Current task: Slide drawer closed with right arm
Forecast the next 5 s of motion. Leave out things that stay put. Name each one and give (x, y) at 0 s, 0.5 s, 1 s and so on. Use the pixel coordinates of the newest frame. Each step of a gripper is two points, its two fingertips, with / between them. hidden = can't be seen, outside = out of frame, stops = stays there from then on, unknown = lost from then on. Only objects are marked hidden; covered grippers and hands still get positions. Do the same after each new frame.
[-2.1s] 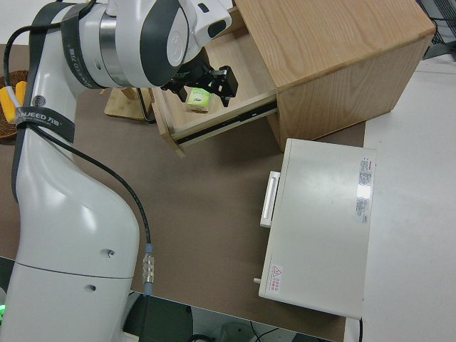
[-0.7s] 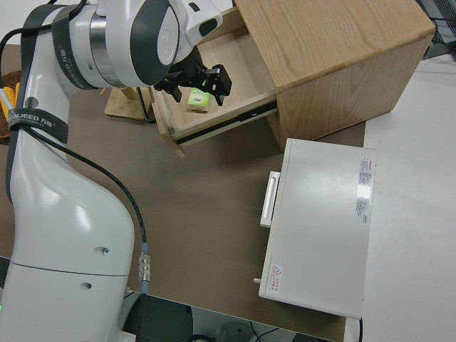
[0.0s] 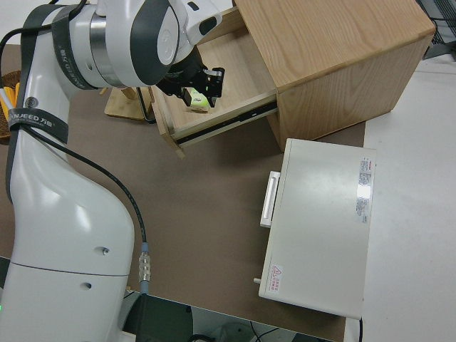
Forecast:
wooden drawer with black handle: (204, 81) (204, 81) (204, 81) (204, 81) (204, 81) (204, 81) (204, 81) (204, 81) (204, 81) (206, 80) (215, 77)
small green carton: (201, 95) (201, 95) (201, 95) (201, 95) (201, 95) (201, 95) (201, 95) (201, 95) (201, 95) (203, 95) (212, 91)
black robot gripper: (189, 105)/(212, 106) (192, 106)/(205, 106) (190, 106)/(193, 106) (155, 106)/(158, 106) (123, 103)/(126, 102) (100, 102)/(104, 101) (109, 110)/(113, 108) (119, 118)/(123, 116) (128, 122)/(132, 120) (137, 118)/(141, 116) (148, 108)/(152, 107)

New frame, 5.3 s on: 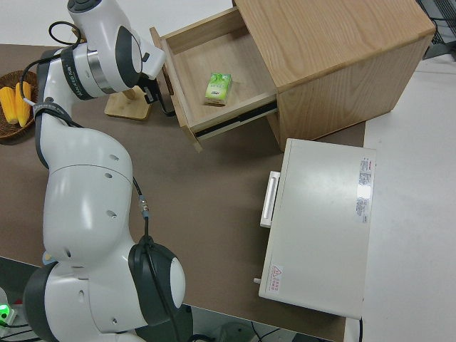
wooden drawer with black handle: (221, 74) (239, 67) (257, 60) (274, 53) (286, 48) (294, 45) (301, 42) stops
small green carton: (218, 88) (235, 82) (246, 78) hidden hidden hidden hidden hidden hidden hidden hidden
black robot gripper: (155, 102)/(159, 100) (172, 97)/(176, 95) (189, 91)/(193, 89) (207, 86)/(211, 84) (221, 83)/(225, 81) (229, 82)/(234, 79) (238, 80)/(242, 78) (234, 80)/(239, 78) (213, 84)/(218, 81) (168, 96)/(171, 93) (176, 104)/(180, 102)

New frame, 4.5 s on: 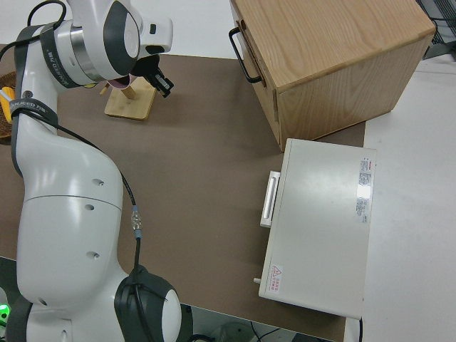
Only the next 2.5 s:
black robot gripper: (165, 97)/(168, 94) (177, 104)/(181, 103) (190, 112)/(193, 112) (192, 111)/(203, 111) (193, 110)/(213, 110) (185, 105)/(224, 104)

